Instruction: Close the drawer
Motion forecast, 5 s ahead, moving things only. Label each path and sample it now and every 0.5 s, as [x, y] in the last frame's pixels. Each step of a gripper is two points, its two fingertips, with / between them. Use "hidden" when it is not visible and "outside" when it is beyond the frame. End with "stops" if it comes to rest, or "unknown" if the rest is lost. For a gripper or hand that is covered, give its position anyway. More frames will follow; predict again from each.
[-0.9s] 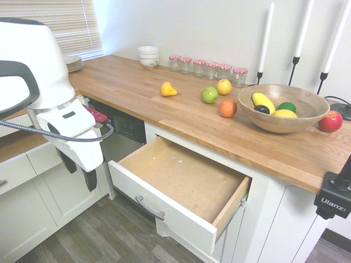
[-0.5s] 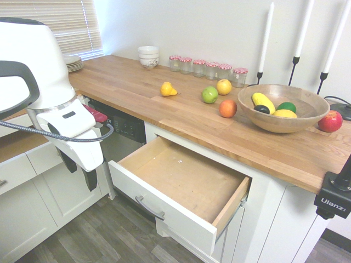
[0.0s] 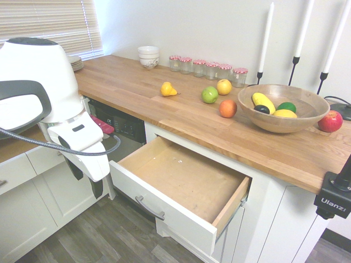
gripper: [101, 193]/[84, 177] [110, 212]/[93, 196] [122, 235]/[104, 219] [138, 239]/[120, 224] [147, 230]/[129, 217] [150, 235]/[132, 221] [150, 233]/[133, 220] [148, 228]/[138, 221] [146, 226]/[142, 222] [147, 219]/[147, 219] [147, 216]/[147, 216]

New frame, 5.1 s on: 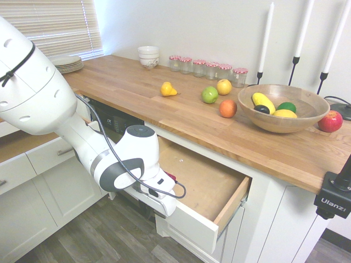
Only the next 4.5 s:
white wooden drawer: [180, 190] [183, 187] [187, 182] [191, 179] [194, 176] [196, 174] stops
gripper: [148, 216]/[148, 216] [155, 213]/[155, 213] [164, 204]/[164, 204] [173, 194]/[173, 194] [181, 189]/[181, 189] [186, 185]/[186, 185] [187, 184]/[187, 184] [187, 184]/[187, 184] [190, 185]/[184, 182] [183, 187]/[171, 181]

